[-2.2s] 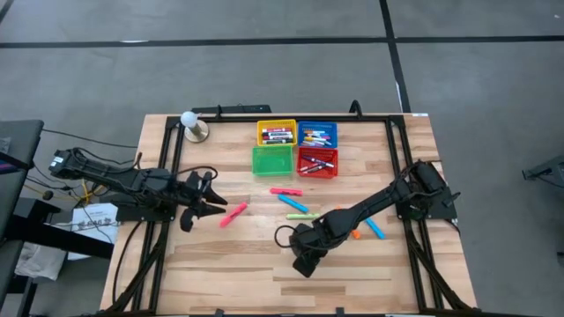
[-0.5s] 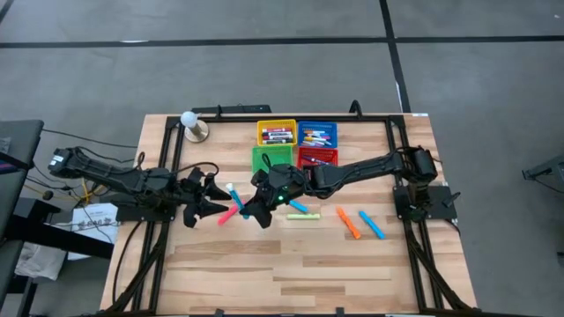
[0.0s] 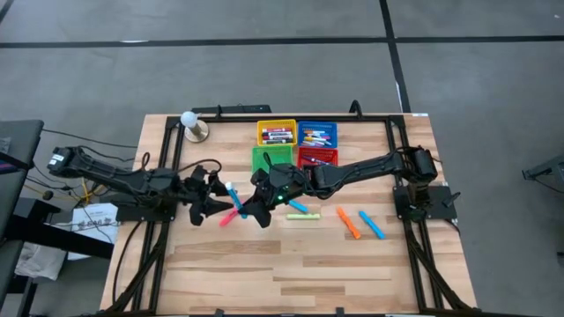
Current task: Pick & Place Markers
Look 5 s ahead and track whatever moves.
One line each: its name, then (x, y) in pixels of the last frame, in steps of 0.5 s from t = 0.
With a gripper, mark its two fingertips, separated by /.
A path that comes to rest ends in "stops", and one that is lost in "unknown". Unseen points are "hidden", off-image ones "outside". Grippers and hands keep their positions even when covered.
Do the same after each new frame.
teal and white marker: (236, 200) (235, 198) (235, 198) (235, 198) (236, 197) (240, 189) (250, 175) (267, 155) (278, 136) (282, 126) (281, 127)
robot's left gripper: (238, 193)/(234, 205) (240, 191)/(236, 202) (239, 192)/(237, 196) (238, 192)/(237, 195) (239, 194)/(238, 197) (241, 186)/(240, 189) (254, 172)/(253, 176) (270, 152)/(271, 155) (284, 136)/(285, 139) (288, 121)/(289, 125) (285, 121)/(286, 124)
robot's right gripper: (239, 212)/(240, 210) (238, 210)/(239, 207) (238, 210)/(239, 207) (238, 211)/(239, 207) (248, 227)/(250, 220) (264, 242)/(265, 235) (273, 240)/(274, 233) (292, 216)/(292, 209) (318, 209)/(316, 202) (337, 198)/(335, 191) (346, 191)/(344, 185)

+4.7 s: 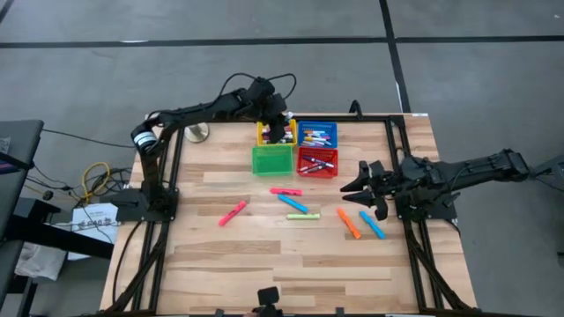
teal and white marker: (283, 125) (280, 128) (277, 131) (275, 133) (275, 134) (274, 136) (275, 139) stops
robot's left gripper: (288, 121)/(289, 124) (284, 121)/(286, 124) (283, 125)/(284, 129) (279, 128)/(280, 132) (280, 129)/(281, 132) (279, 134)/(280, 138) (281, 137)/(281, 140) (281, 129)/(283, 137) (268, 131)/(273, 138) (238, 163)/(245, 168) (244, 168)/(250, 171)
robot's right gripper: (342, 198)/(340, 191) (345, 189)/(344, 184) stops

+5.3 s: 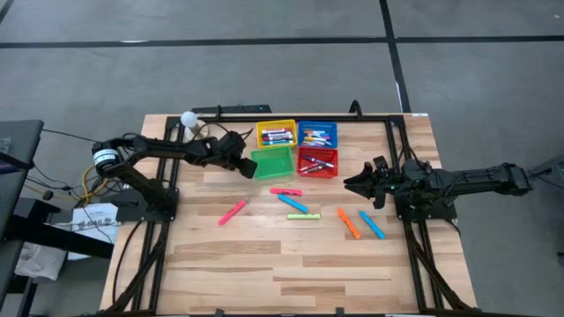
robot's left gripper: (246, 164)/(252, 167) (248, 155)/(253, 158) (250, 153)/(255, 155) (251, 151)/(256, 154) (243, 134)/(248, 136) (251, 127)/(257, 129) (250, 124)/(256, 126) (244, 148)/(250, 151) (240, 205)/(243, 211) (235, 213)/(239, 218) (233, 212)/(238, 216)

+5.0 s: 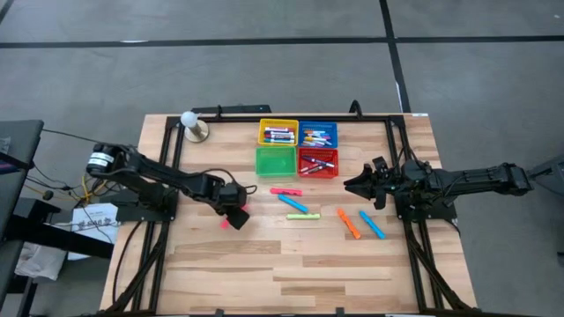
pink highlighter: (235, 216) (236, 214) (235, 210) (238, 193) (258, 160) (274, 148) (280, 156) (277, 160) (275, 158) (277, 161) (277, 164)
robot's left gripper: (233, 212)/(238, 216) (232, 210)/(237, 214) (233, 207)/(236, 210) (240, 194)/(242, 196) (260, 153)/(261, 157) (280, 142)/(282, 146) (284, 155)/(285, 159) (279, 159)/(280, 163) (277, 156)/(278, 160) (277, 155)/(279, 161) (279, 143)/(282, 151)

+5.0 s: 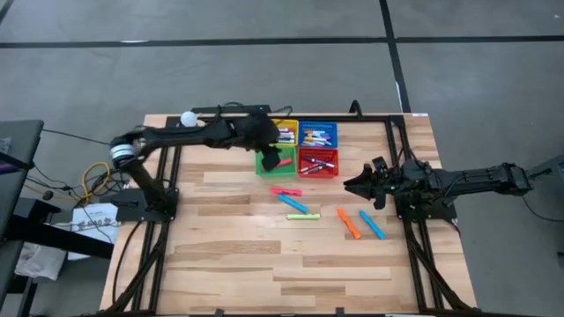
light green highlighter: (303, 217) (303, 217) (303, 217) (303, 217) (303, 217) (303, 217) (303, 217) (303, 217) (303, 213) hidden (284, 210)
robot's left gripper: (279, 143)/(282, 151) (262, 135)/(265, 143) (248, 145)/(250, 152) (230, 165)/(231, 171) (227, 169)/(228, 175) stops
robot's right gripper: (344, 188)/(343, 184) (345, 186)/(344, 182) (346, 184)/(344, 179) (326, 191)/(326, 186) (313, 212)/(313, 206) (307, 221)/(310, 211) (310, 224)/(312, 214) (311, 223)/(313, 214) (314, 222)/(315, 218) (315, 224)/(316, 220) (294, 216)/(294, 211)

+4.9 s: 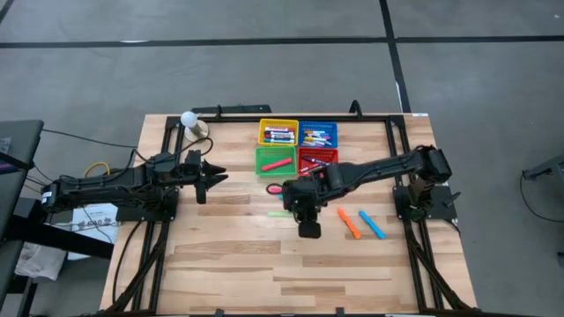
light green highlighter: (285, 214) (276, 196) (268, 174) (265, 156) (267, 154) (272, 160) (273, 163) (273, 163) (275, 160) stops
robot's right gripper: (299, 219)/(299, 215) (285, 203)/(285, 198) (279, 177)/(279, 172) (277, 158)/(277, 154) (277, 158)/(277, 154) (283, 166)/(283, 163) (282, 166)/(282, 162) (281, 166)/(281, 162) (283, 166)/(283, 162) (284, 167)/(284, 161) (290, 169)/(290, 163)

